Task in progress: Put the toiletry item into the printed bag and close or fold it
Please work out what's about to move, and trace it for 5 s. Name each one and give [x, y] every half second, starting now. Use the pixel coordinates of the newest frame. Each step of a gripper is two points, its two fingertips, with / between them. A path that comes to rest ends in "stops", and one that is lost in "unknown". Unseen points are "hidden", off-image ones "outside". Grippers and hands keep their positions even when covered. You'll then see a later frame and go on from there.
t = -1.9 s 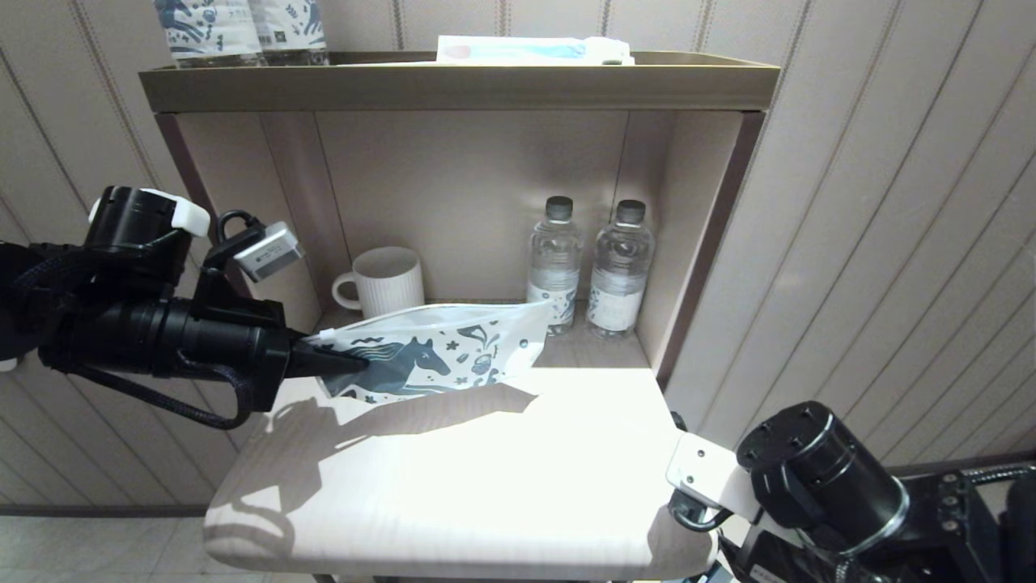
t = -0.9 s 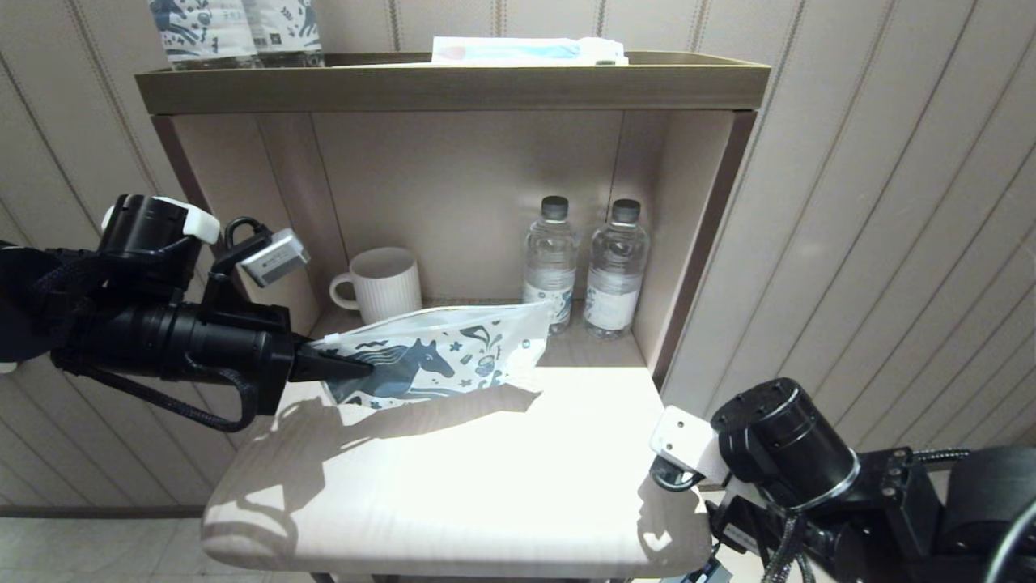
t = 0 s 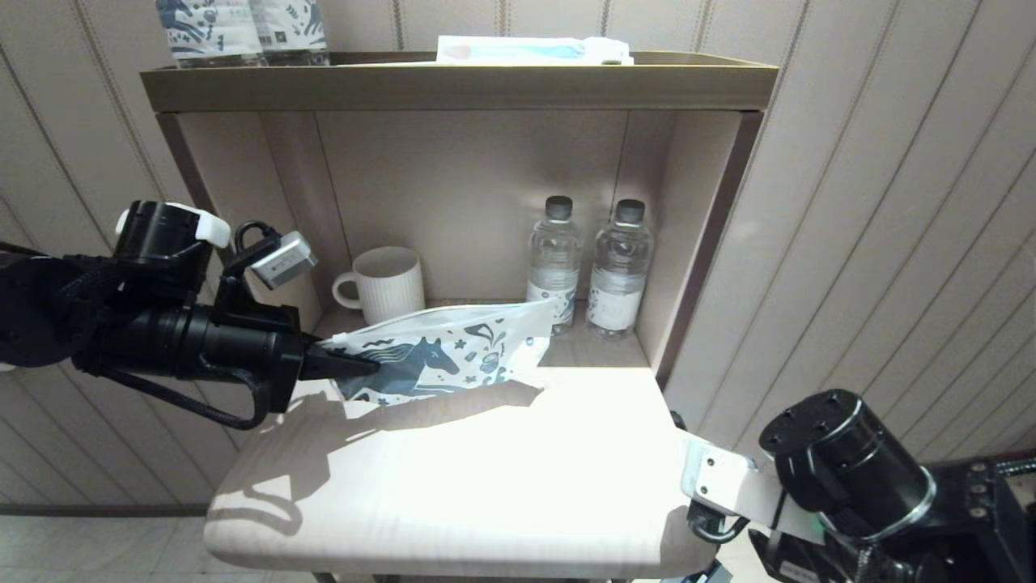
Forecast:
robot's right gripper: [751, 533]/[776, 429] [773, 524]/[798, 422] [726, 519]/[753, 424] [724, 506]/[750, 413] [715, 496]/[741, 405] [713, 495]/[738, 404] [714, 478]/[732, 415] [710, 486]/[732, 407] [707, 488]/[731, 403] [706, 471]/[723, 416] [712, 446]/[714, 443]

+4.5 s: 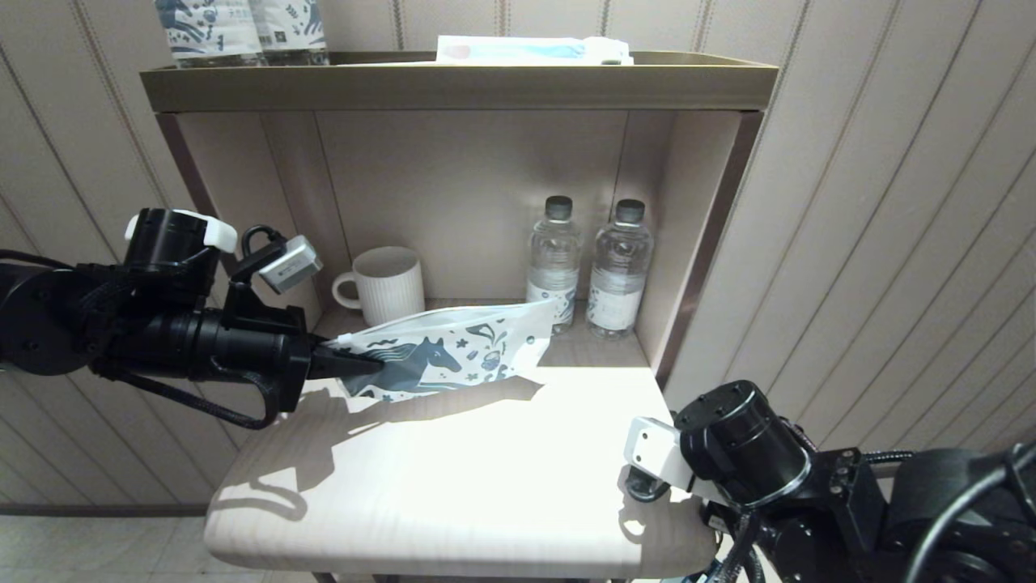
white zip bag with blue horse print: [444, 348] [444, 348] [444, 348] [453, 365] [459, 365] [475, 374] [502, 398] [502, 413] [507, 418] stops
white comb: hidden hidden [633, 342] [630, 306] [628, 258] [641, 283] [664, 351] [689, 422] [706, 430] [677, 450] [667, 447]
robot's left gripper: [382, 361]/[382, 362] [381, 361]/[382, 362] [381, 360]/[381, 362] [380, 369]/[380, 370] [383, 366]/[383, 367] [390, 355]/[391, 356] [418, 380]/[418, 382] [427, 393]/[427, 395] [433, 393]/[433, 395] [439, 396]/[439, 398] [442, 402]/[442, 404]
robot's right gripper: [706, 474]/[724, 415] [713, 446]/[714, 443] [702, 415]/[703, 412] [674, 362]/[676, 359] [670, 323]/[673, 320] [703, 282]/[705, 278] [750, 439]/[751, 434] [778, 497]/[777, 491] [822, 479]/[821, 473] [792, 499]/[791, 493] [778, 487]/[777, 482]

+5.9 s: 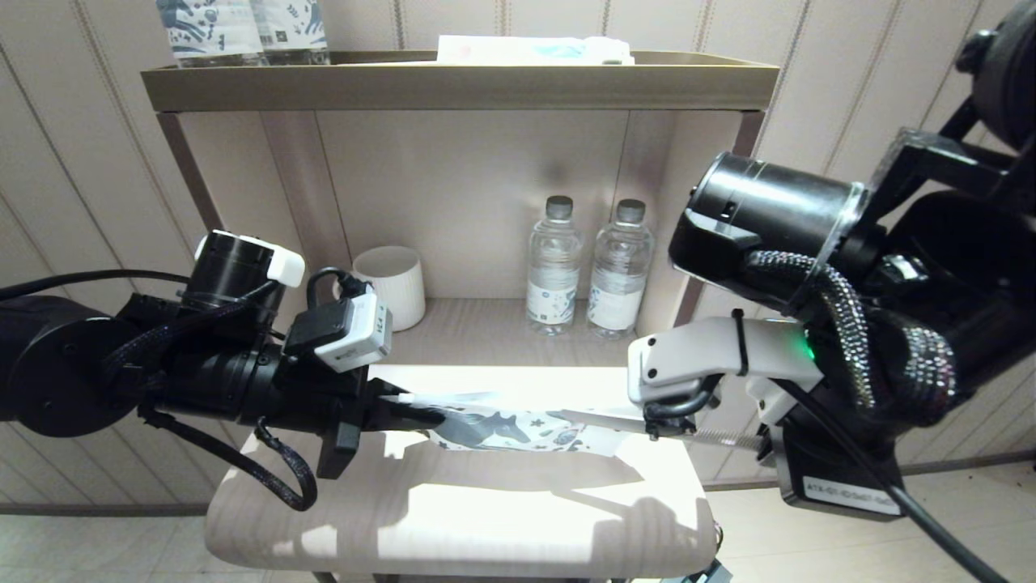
white zip bag with blue horse print: [512, 423] [517, 423] [521, 429] [515, 428] [508, 426] [496, 414] [494, 389] [498, 360] [515, 369] [523, 384] [530, 402]
white comb: [660, 429] [669, 426] [675, 424] [664, 427] [652, 429] [643, 402] [652, 370] [625, 350] [591, 319] [587, 331] [633, 348]
robot's left gripper: [444, 413]/[444, 416] [445, 415]/[445, 418] [442, 418]/[442, 420] [442, 421]/[442, 423] [443, 425]/[443, 428] [442, 424]/[442, 427] [436, 415]/[436, 417] [431, 377]/[431, 379] [440, 382]/[440, 385] [442, 390]/[442, 392] [437, 406]/[437, 408]
robot's right gripper: [762, 465]/[761, 460] [766, 464]/[766, 459] [776, 463]/[775, 458] [772, 468]/[771, 462] [754, 466]/[753, 461] [739, 434]/[738, 430] [751, 425]/[751, 420] [705, 427]/[706, 422] [651, 411]/[654, 407] [636, 429]/[639, 426] [759, 465]/[761, 459]

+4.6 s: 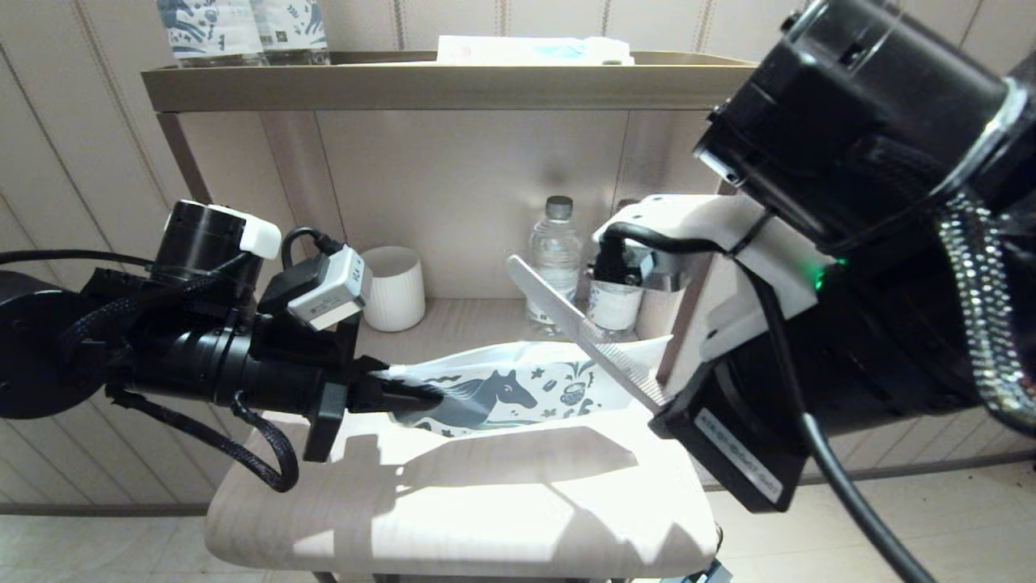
white zip bag with blue horse print: [524, 387] [531, 406] [538, 425] [546, 443] [537, 432] [540, 438] [552, 477] [568, 511] [577, 522] [576, 516] [567, 503]
white comb: [588, 335] [644, 352] [700, 368] [754, 384] [746, 419] [723, 454] [745, 486] [782, 513] [795, 521] [765, 511] [730, 480]
robot's left gripper: [441, 393]/[441, 395] [439, 408]/[439, 410] [449, 432]/[449, 434] [459, 433]/[459, 435] [464, 424]/[465, 426] [458, 431]/[458, 433] [468, 456]/[468, 459] [483, 501]/[483, 505] stops
robot's right gripper: [655, 436]/[657, 432] [780, 456]/[781, 451] [845, 402]/[843, 397] [853, 396]/[852, 390] [851, 434]/[849, 428] [829, 463]/[827, 457] [846, 485]/[843, 479] [934, 520]/[930, 513] [933, 519]/[930, 513] [903, 507]/[900, 501] [861, 482]/[858, 476]

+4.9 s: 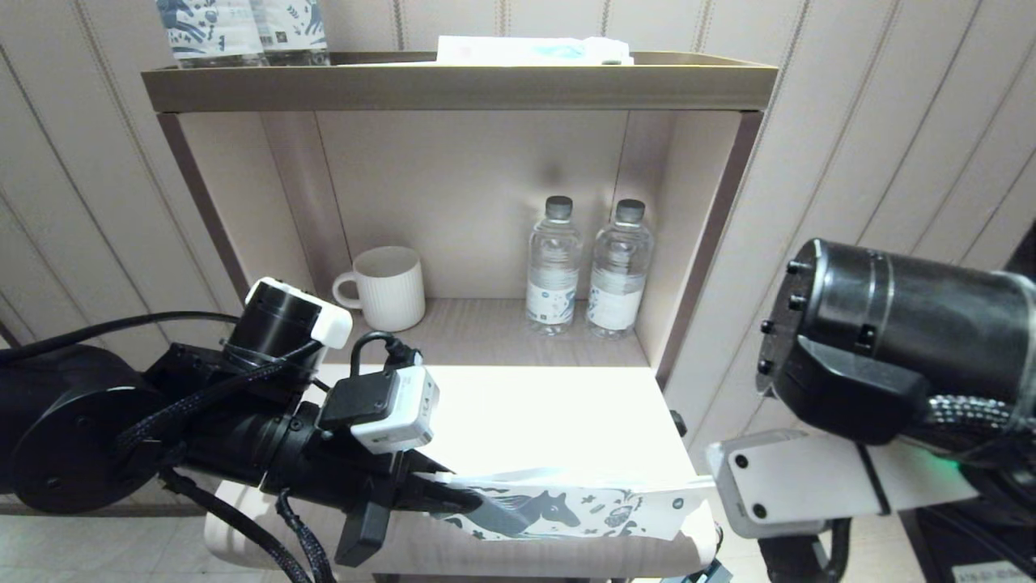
white zip bag with blue horse print: [567, 504] [567, 498] [568, 494] [570, 493] [577, 502] [583, 510] [580, 506] [570, 494] [570, 494] [563, 490] [554, 484]
white comb: [730, 481] [731, 471] [741, 460] [744, 453] [753, 453] [760, 453] [754, 454] [745, 469] [728, 478] [711, 482] [686, 479]
robot's left gripper: [483, 497]/[483, 500] [481, 491]/[481, 494] [481, 492]/[481, 495] [481, 492]/[481, 495] [481, 488]/[481, 492] [481, 487]/[481, 490] [478, 481]/[478, 484] [477, 473]/[477, 476] stops
robot's right gripper: [863, 484]/[861, 478] [855, 475]/[853, 469] [866, 471]/[864, 465] [866, 466]/[864, 460] [872, 466]/[870, 460] [868, 464]/[866, 458] [863, 462]/[860, 456] [859, 472]/[856, 466] [845, 477]/[843, 471] [826, 475]/[824, 469] [796, 475]/[794, 470]

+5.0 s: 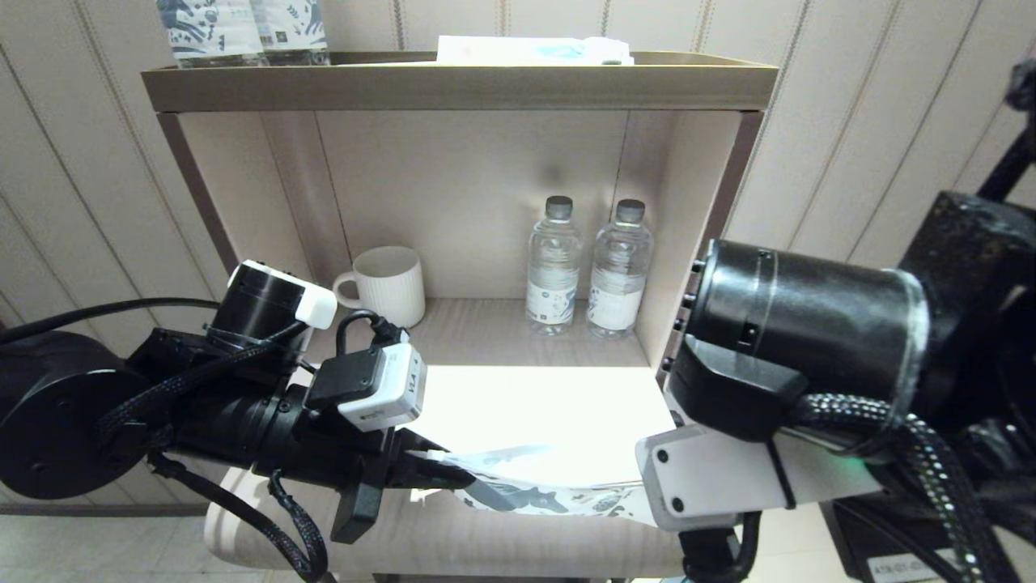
white zip bag with blue horse print: [554, 484] [545, 476] [537, 468] [531, 460] [529, 451] [528, 441] [524, 436] [521, 431] [521, 421] [524, 419] [544, 429]
white comb: [686, 479] [673, 476] [660, 472] [651, 467] [653, 461] [655, 454] [647, 437] [638, 421] [622, 408] [623, 408] [626, 425]
robot's left gripper: [477, 473]/[477, 476] [476, 471]/[476, 474] [475, 464]/[475, 467] [477, 452]/[477, 456] [478, 445]/[478, 448] [480, 432]/[480, 434] [479, 425]/[479, 428] [480, 431]/[480, 434] [482, 422]/[482, 425] stops
robot's right gripper: [796, 475]/[794, 470] [768, 474]/[766, 469] [762, 471]/[760, 465] [771, 488]/[768, 483] [775, 483]/[773, 477] [776, 476]/[775, 471] [768, 449]/[767, 444] [754, 434]/[753, 429] [729, 418]/[729, 414] [734, 420]/[734, 416] [733, 454]/[730, 379]

